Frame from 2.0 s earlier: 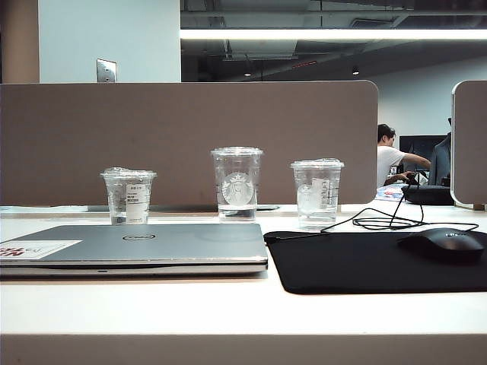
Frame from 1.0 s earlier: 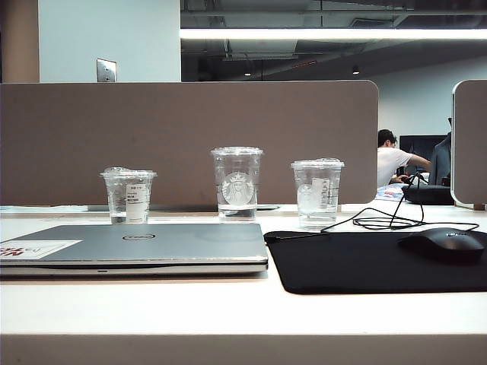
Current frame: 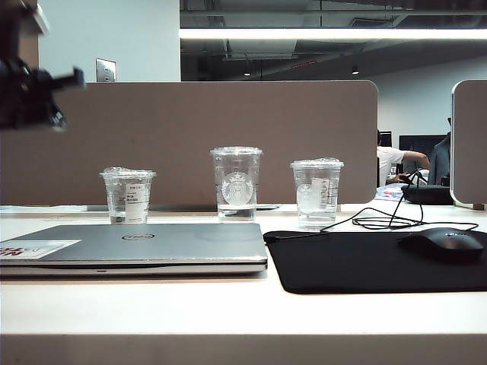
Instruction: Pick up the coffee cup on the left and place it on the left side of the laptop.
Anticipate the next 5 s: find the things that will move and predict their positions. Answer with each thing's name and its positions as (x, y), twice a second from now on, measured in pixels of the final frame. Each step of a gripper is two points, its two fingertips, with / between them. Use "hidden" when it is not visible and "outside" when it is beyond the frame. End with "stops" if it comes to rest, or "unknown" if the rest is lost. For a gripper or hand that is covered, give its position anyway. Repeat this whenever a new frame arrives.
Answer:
small clear plastic cup with white label: (129, 198) (129, 198) (129, 198) (130, 198) (132, 198) (133, 198) (136, 198) (134, 170) (123, 106) (56, 129) (16, 152)
robot's left gripper: (63, 120)/(65, 120) (73, 166)/(125, 156) (99, 181)/(146, 172) (111, 204)/(155, 196) (116, 208)/(159, 201) (121, 206)/(163, 199) (132, 207)/(151, 204) (135, 182)/(152, 180) (120, 113)/(137, 112) (55, 133)/(76, 132) (8, 168)/(32, 166)
robot's right gripper: outside outside outside outside outside outside outside outside outside outside (400, 7)/(400, 7)

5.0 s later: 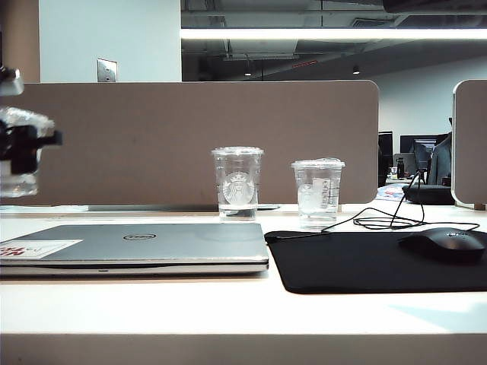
small clear plastic cup with white label: (17, 151) (2, 170) (2, 193) (5, 204) stops
robot's left gripper: (10, 165)/(34, 163) outside outside/(3, 206) outside/(6, 218) outside/(22, 221) outside outside outside outside outside outside

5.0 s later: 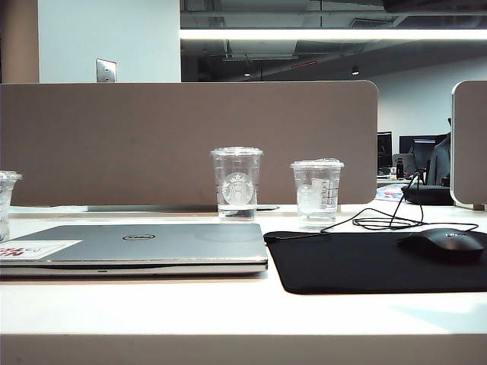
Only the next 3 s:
robot's right gripper: (400, 6)/(400, 6) (400, 6)/(400, 6) (426, 22)/(426, 22) outside outside outside outside

